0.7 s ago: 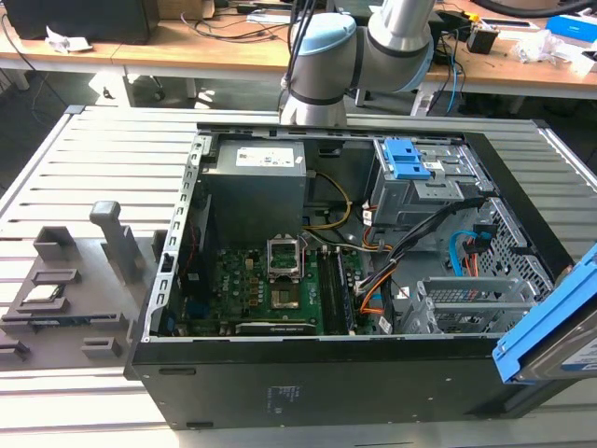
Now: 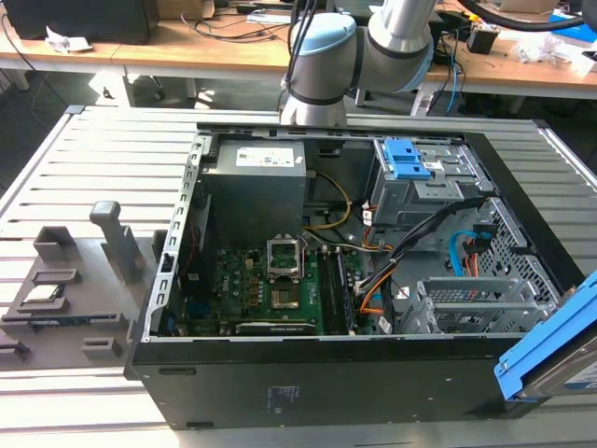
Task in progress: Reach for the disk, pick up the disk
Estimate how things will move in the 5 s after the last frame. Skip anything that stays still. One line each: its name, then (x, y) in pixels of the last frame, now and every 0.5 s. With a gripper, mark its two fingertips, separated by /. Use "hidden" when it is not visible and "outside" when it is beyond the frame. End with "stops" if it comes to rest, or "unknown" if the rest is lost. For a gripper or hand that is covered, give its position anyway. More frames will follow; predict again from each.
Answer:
hard disk in blue caddy: (595, 333) (595, 344) (595, 340) (590, 316) (585, 292) (580, 267) (571, 249) (555, 238) (539, 227) (528, 222) (525, 225)
black robot gripper: outside outside outside outside outside outside (580, 238)/(570, 211) (561, 228)/(553, 202) (543, 219)/(535, 194) (531, 214)/(524, 190) (527, 217)/(520, 193)

